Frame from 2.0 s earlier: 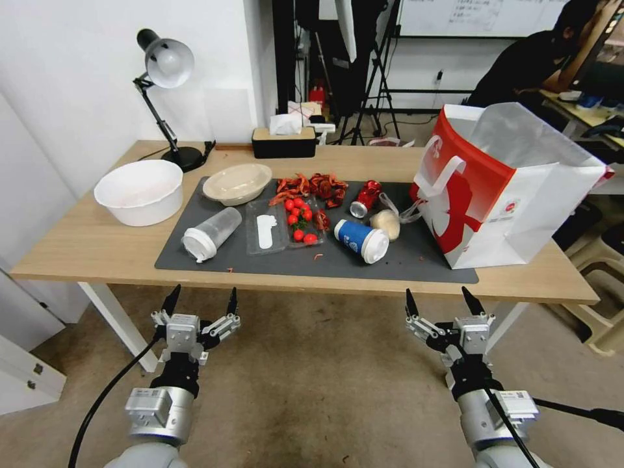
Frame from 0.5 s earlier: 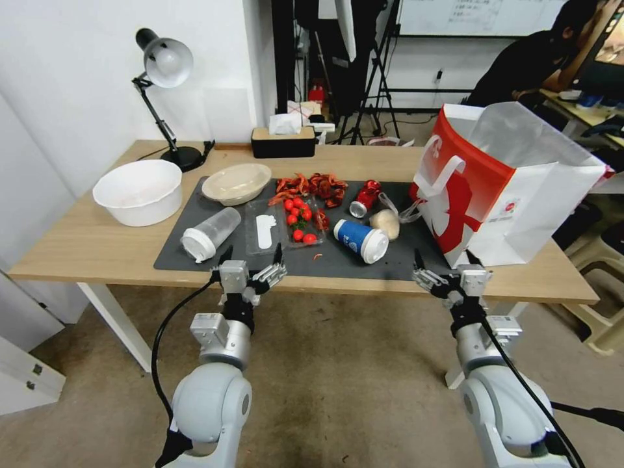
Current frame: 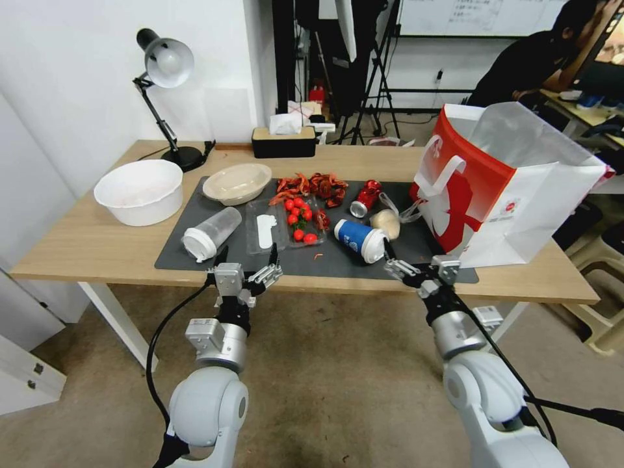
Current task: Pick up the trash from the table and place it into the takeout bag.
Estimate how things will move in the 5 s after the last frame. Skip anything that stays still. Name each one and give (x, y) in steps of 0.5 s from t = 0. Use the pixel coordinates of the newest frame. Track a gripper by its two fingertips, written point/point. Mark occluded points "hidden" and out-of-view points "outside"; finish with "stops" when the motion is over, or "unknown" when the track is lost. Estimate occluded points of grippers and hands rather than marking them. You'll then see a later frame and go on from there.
blue paper cup with white lid: (362, 240) (362, 238) (361, 237) (358, 238) (360, 222) (475, 107) hidden hidden hidden hidden hidden
robot's right gripper: (427, 238)/(385, 240) (399, 233)/(361, 237) (386, 232)/(353, 239) (377, 234)/(348, 242) (375, 225)/(352, 230) (498, 109)/(465, 105) (571, 115)/(530, 100) (567, 105)/(519, 86) (467, 162)/(416, 170) (437, 257)/(388, 264) (437, 256)/(388, 261)

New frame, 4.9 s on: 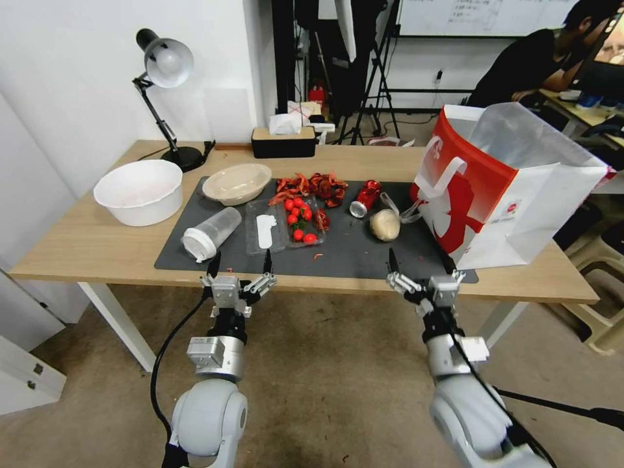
bun in clear plastic bag: (388, 221) (388, 221) (388, 220) (389, 220) (409, 178) (517, 91) (537, 101) hidden hidden hidden hidden
robot's right gripper: (436, 259)/(387, 264) (441, 234)/(395, 234) (407, 223)/(370, 222) (392, 227)/(374, 226) (392, 199)/(389, 199) (518, 80)/(514, 79) (540, 116)/(523, 109) (551, 128)/(504, 110) (513, 101)/(467, 88) (442, 191)/(389, 204) (438, 262)/(387, 266)

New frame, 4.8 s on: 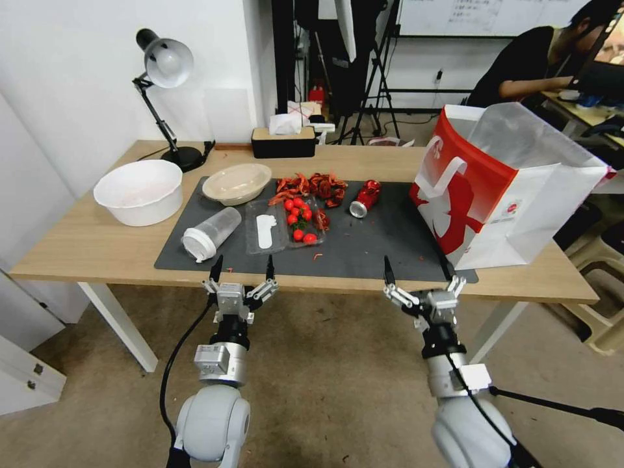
crushed red soda can: (366, 198) (366, 198) (366, 198) (366, 198) (366, 198) (367, 176) (369, 154) (442, 96) (532, 67) hidden hidden
robot's right gripper: (437, 246)/(385, 254) (442, 262)/(391, 265) (432, 216)/(387, 211) (394, 197)/(356, 191) (386, 207)/(350, 202) (372, 209)/(348, 205) (375, 203)/(356, 201) (379, 148)/(357, 146) (517, 85)/(487, 79) (555, 117)/(497, 102) (455, 129)/(403, 136)

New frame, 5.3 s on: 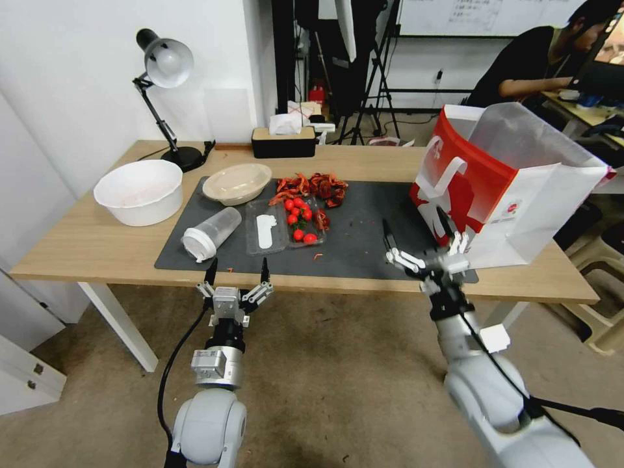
clear plastic cup with white lid: (212, 234) (212, 234) (212, 234) (213, 233) (218, 224) (219, 223) (227, 217) (260, 188) (292, 159) (361, 117) (462, 105)
robot's left gripper: (219, 260)/(265, 260) (219, 260)/(265, 260) (208, 250)/(255, 251) (191, 234)/(234, 241) (187, 233)/(226, 245) (192, 225)/(229, 237) (201, 220)/(227, 230) (202, 205)/(228, 217) (248, 154)/(273, 173) (300, 133)/(322, 154) (404, 95)/(425, 119)
robot's right gripper: (437, 209)/(385, 222) (461, 264)/(410, 265) (462, 264)/(411, 264) (463, 260)/(411, 260) stops

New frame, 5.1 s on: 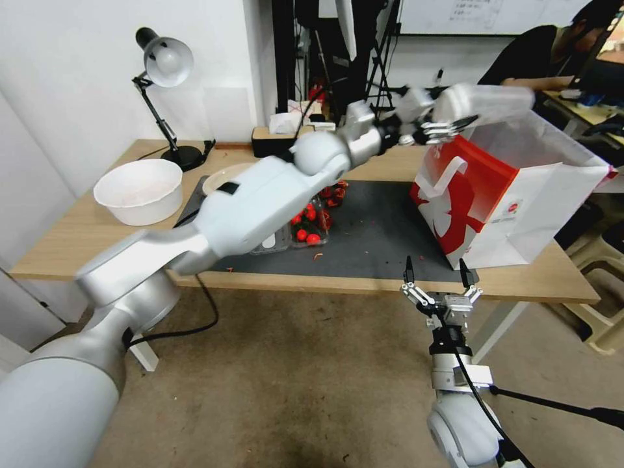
clear plastic cup with white lid: (483, 104) (523, 110) (524, 119) hidden hidden hidden hidden hidden hidden hidden hidden
robot's left gripper: (429, 94)/(451, 119) (506, 94)/(528, 123) (491, 95)/(524, 133) (415, 65)/(451, 95) (294, 110)/(330, 126) (236, 160)/(276, 169) (192, 211)/(236, 213) (175, 253)/(222, 252) (185, 247)/(231, 250) (195, 216)/(236, 231) (200, 189)/(230, 214)

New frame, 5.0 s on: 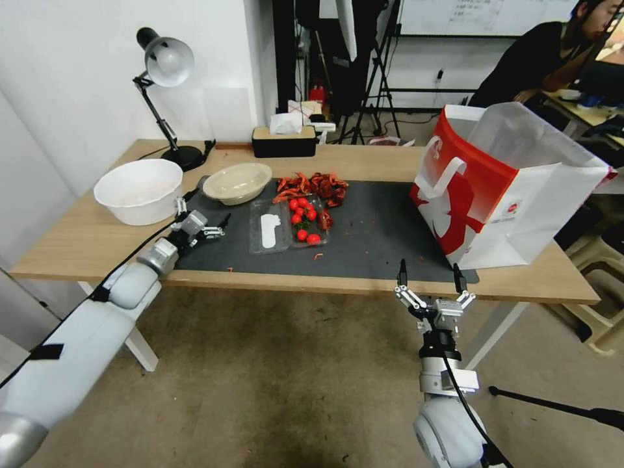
beige oval food container: (237, 183) (237, 183) (236, 181) (235, 165) (273, 138) (391, 109) (510, 79) (538, 118) hidden hidden hidden
robot's left gripper: (200, 189)/(230, 214) (211, 184)/(234, 208) (214, 190)/(223, 201) (216, 195)/(216, 195) (222, 183)/(222, 183) (310, 126)/(310, 127) (465, 101)/(466, 101) (512, 129)/(513, 130) (489, 96)/(502, 121) (382, 74)/(418, 108) (289, 117)/(327, 137)
robot's right gripper: (453, 265)/(403, 261) (456, 265)/(405, 261) (455, 265)/(405, 261) (455, 267)/(405, 263) (456, 268)/(405, 263) (460, 267)/(410, 263) stops

